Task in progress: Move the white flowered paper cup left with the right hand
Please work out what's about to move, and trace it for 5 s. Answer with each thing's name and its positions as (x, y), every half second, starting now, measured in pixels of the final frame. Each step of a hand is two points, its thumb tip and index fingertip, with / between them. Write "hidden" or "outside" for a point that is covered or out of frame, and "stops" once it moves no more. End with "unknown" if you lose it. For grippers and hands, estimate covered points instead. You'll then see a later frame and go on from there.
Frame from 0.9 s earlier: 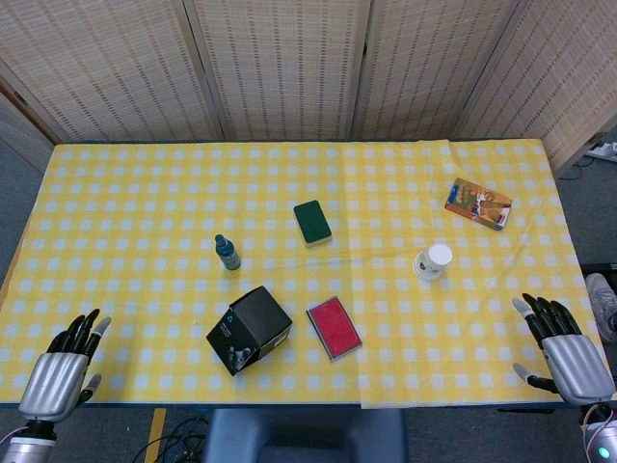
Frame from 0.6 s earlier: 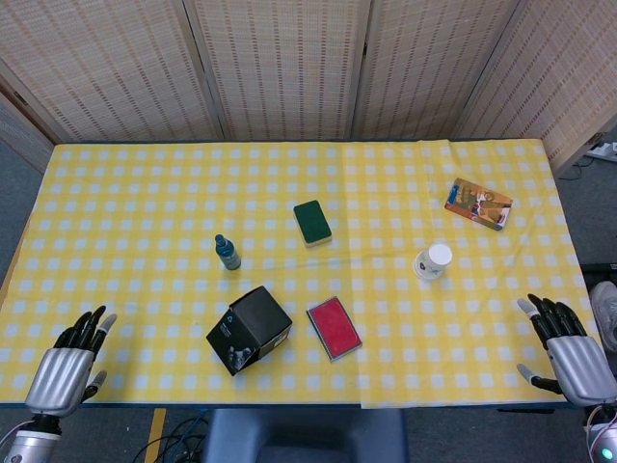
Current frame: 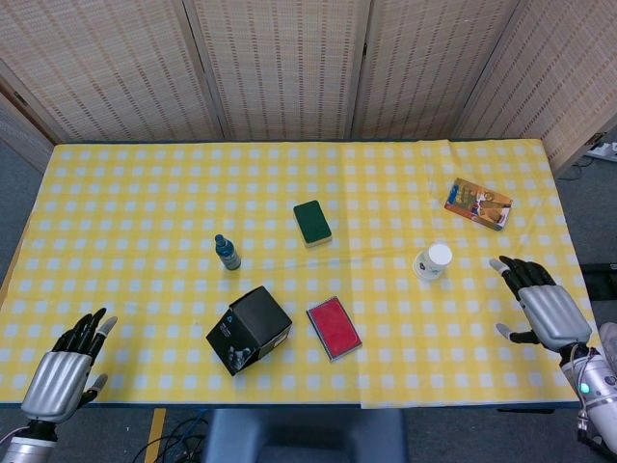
white flowered paper cup: (433, 261) (433, 261) (433, 261) (433, 261) (433, 261) (433, 261) (433, 261) (433, 261) (428, 255) (418, 241) (393, 257)
left robot hand: (105, 375)/(116, 318) (101, 372)/(111, 314) (99, 371)/(109, 313) (99, 372)/(108, 314) (97, 371)/(106, 313) (97, 372)/(105, 314) (97, 372)/(105, 314) (96, 372)/(104, 314) (99, 373)/(109, 315) stops
right robot hand: (497, 325)/(491, 260) (469, 281)/(462, 222) (456, 280)/(446, 225) (450, 279)/(443, 226) (444, 277)/(437, 230) (442, 275)/(435, 233) (442, 274)/(434, 239) (441, 271)/(435, 242) (437, 265)/(431, 237) (428, 254)/(421, 223) (400, 265)/(393, 239)

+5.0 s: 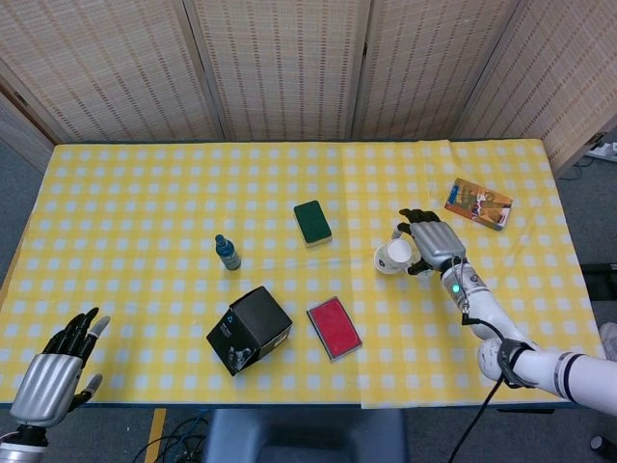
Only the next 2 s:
white flowered paper cup: (393, 257) (381, 265) stops
right robot hand: (400, 265)/(393, 239) (387, 276)/(379, 251) (422, 296)/(411, 245) (477, 332)/(470, 266) (526, 367)/(530, 303)

